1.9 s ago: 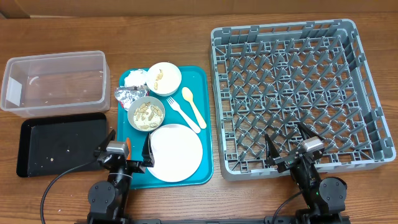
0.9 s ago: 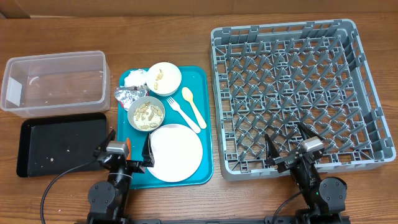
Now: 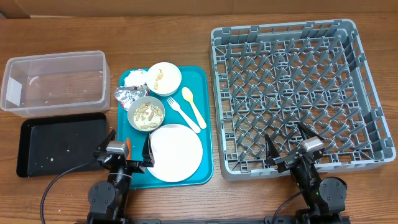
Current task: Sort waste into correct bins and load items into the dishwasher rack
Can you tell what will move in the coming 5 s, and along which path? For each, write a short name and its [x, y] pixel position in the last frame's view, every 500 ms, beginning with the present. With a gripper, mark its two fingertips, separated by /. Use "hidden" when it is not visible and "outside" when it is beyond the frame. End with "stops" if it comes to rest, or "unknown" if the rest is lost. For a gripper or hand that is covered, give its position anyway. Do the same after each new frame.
robot's right gripper: [266, 134]/[298, 123] [266, 134]/[298, 123] [266, 134]/[298, 123] [267, 133]/[299, 123] [267, 133]/[298, 122] [279, 126]/[313, 117] [265, 112]/[295, 101] [246, 120]/[274, 115] [191, 118]/[215, 106] [184, 109]/[198, 102] [183, 109]/[194, 104]

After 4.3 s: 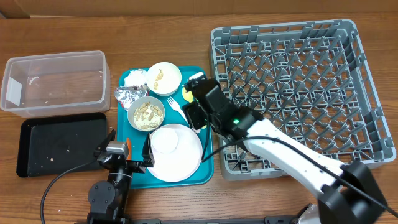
yellow plastic spoon: [193, 106] hidden hidden hidden hidden [197, 97] [222, 86] [226, 90] [223, 96] stops
robot's right gripper: [185, 107]/[201, 99] [184, 110]/[195, 104] [187, 109]/[198, 104] [191, 110]/[199, 106] [194, 109]/[197, 107] [194, 96]/[196, 95] [233, 79]/[233, 79] [220, 90]/[234, 87] [187, 97]/[197, 92] [184, 112]/[193, 108] [182, 117]/[191, 113]

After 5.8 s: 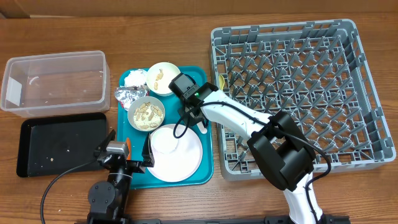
white plastic fork: [193, 113] [197, 97] [213, 86] [230, 95] [229, 113] stops
robot's left gripper: [115, 131]/[148, 134] [115, 131]/[148, 134] [115, 131]/[148, 134] [115, 131]/[148, 134] [115, 131]/[148, 134] [115, 131]/[148, 134] [115, 131]/[148, 134] [115, 131]/[148, 134] [115, 131]/[148, 134] [121, 131]/[152, 134] [138, 143]/[165, 151]
robot's right gripper: [194, 115]/[197, 114] [195, 106]/[197, 105] [221, 78]/[224, 78] [225, 94]/[236, 93] [217, 86]/[230, 83] [214, 95]/[226, 93] [218, 96]/[231, 94] [218, 96]/[231, 94] [219, 99]/[235, 97] [242, 110]/[276, 105] [240, 109]/[277, 105]

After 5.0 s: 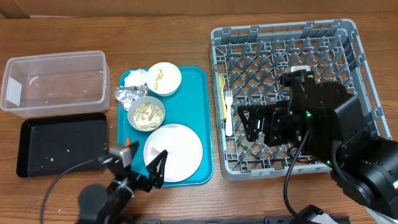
white cup: [165, 141] [165, 141] [165, 141] [165, 141] [165, 141] [165, 141] [165, 141] [166, 129] [169, 113] [178, 88] [188, 96]
robot's left gripper: [138, 143]/[165, 151] [124, 157]/[153, 155] [128, 146]/[157, 142] [137, 157]/[164, 153] [137, 162]/[164, 154] [139, 156]/[159, 145] [145, 148]/[153, 143] [153, 149]/[153, 149] [156, 111]/[157, 111] [165, 84]/[165, 84] [174, 90]/[174, 90]
robot's right gripper: [240, 109]/[277, 105] [240, 109]/[277, 105] [240, 109]/[277, 105] [241, 110]/[278, 106] [241, 111]/[278, 106] [241, 111]/[278, 106] [241, 111]/[278, 106] [242, 111]/[279, 106] [238, 108]/[274, 105] [229, 108]/[249, 96] [216, 105]/[218, 79]

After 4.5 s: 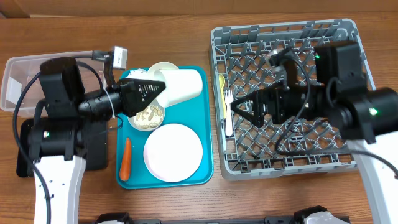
white cup: [178, 87] [187, 95] [191, 99] [190, 100] [236, 106] [285, 113] [317, 120] [317, 128] [308, 130] stops
robot's left gripper: [163, 84]/[163, 84] [173, 90]/[173, 90] [180, 92]/[180, 92] [182, 89]/[182, 93] [176, 84]/[185, 89] [147, 112]/[168, 106] [136, 121]/[160, 114] [135, 121]/[160, 114] [134, 121]/[158, 114] [136, 120]/[161, 118] [149, 144]/[175, 145]
robot's right gripper: [231, 107]/[253, 97] [217, 103]/[219, 79] [206, 114]/[204, 90] [201, 112]/[200, 94] [213, 100]/[221, 88] [290, 111]/[310, 113] [320, 124]/[340, 134] [311, 125]/[332, 137] [311, 101]/[333, 115] [277, 97]/[303, 96] [273, 101]/[298, 103]

